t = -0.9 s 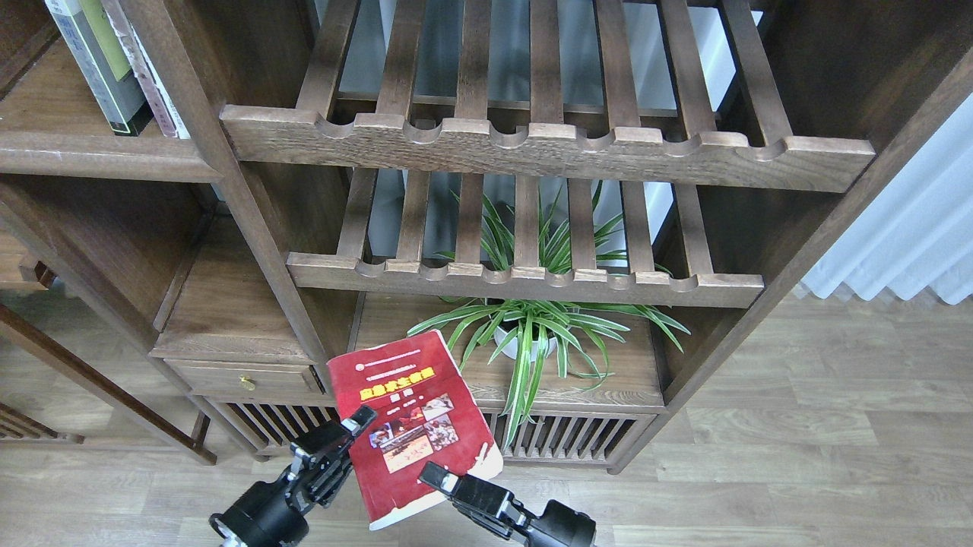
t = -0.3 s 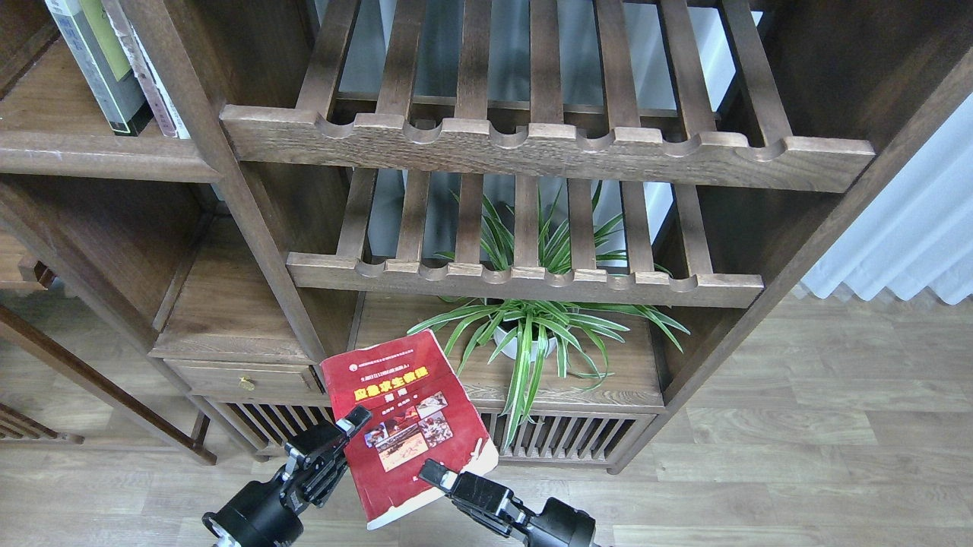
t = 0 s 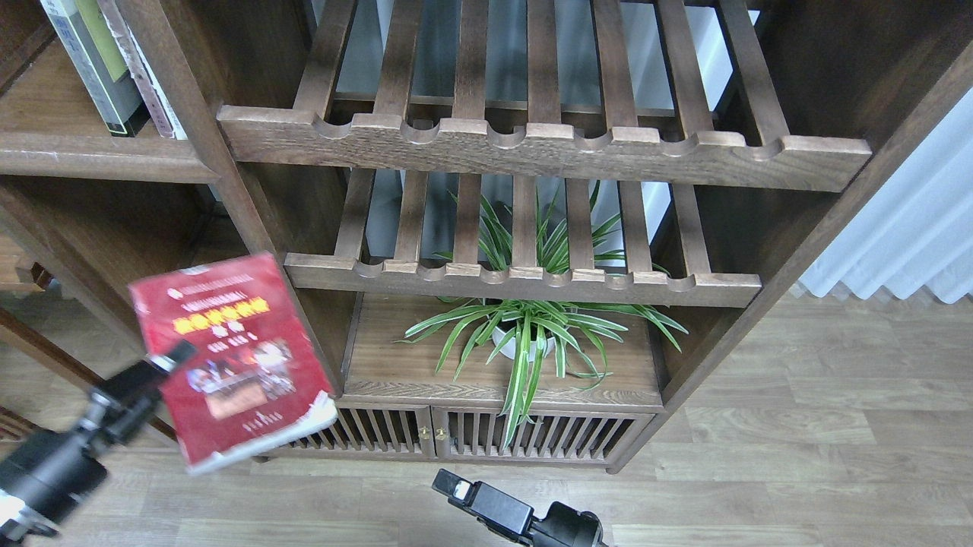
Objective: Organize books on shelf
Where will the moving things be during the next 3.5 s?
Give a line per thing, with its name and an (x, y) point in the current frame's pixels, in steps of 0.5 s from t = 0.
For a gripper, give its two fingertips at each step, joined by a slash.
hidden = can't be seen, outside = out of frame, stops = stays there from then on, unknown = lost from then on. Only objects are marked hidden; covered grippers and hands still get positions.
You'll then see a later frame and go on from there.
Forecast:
red book: (233, 362) (87, 219) (13, 75) (16, 35) (20, 13) (69, 64) stops
left gripper: (190, 349)/(176, 374) (82, 263)/(71, 289) outside outside outside outside outside outside
right gripper: (436, 479)/(447, 495) (442, 486)/(453, 505) (446, 490)/(456, 510) (446, 491)/(457, 511) (447, 491)/(458, 511) (450, 480)/(461, 499) (473, 411)/(482, 430) (476, 391)/(483, 413)

